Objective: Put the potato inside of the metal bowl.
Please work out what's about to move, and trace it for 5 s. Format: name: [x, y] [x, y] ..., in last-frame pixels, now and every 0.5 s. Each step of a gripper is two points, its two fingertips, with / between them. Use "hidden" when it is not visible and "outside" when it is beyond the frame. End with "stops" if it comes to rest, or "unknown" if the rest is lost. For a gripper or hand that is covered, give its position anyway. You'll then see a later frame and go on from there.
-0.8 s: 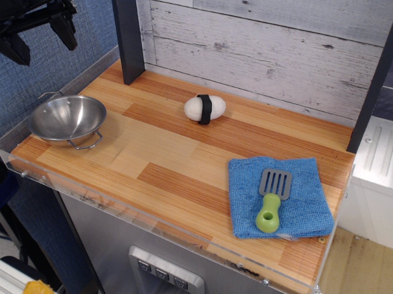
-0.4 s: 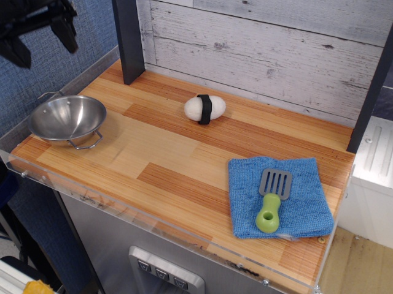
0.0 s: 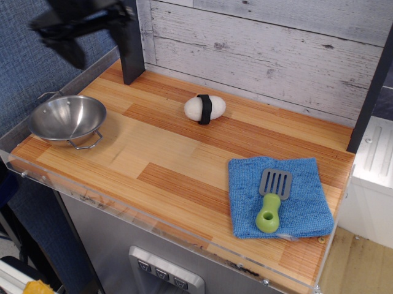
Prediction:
white sushi toy with black band: [205, 108] [205, 108] [205, 108] [204, 106] [203, 110] [199, 96] [168, 68] [99, 49] [72, 65] [60, 88] [57, 106]
black robot gripper: [81, 67]/[126, 54] [134, 80]/[176, 73] [174, 96]/[213, 92] [181, 116]/[220, 115] [190, 127]/[217, 127] [188, 113]/[215, 112] [157, 85]/[185, 84] [90, 68]/[119, 64] [63, 85]/[92, 80] [51, 107]/[79, 102] [49, 125]/[76, 119]

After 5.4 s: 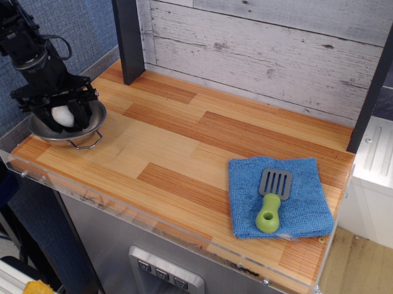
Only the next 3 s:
white sushi toy with black band: [66, 113] [70, 123] [73, 127] [69, 127] [64, 127] stops
black robot gripper: [59, 132]/[85, 127] [56, 139]/[92, 134] [53, 142]/[98, 135] [52, 114]/[95, 107] [56, 71]/[99, 63] [79, 39]/[123, 31] [106, 36]/[150, 31]

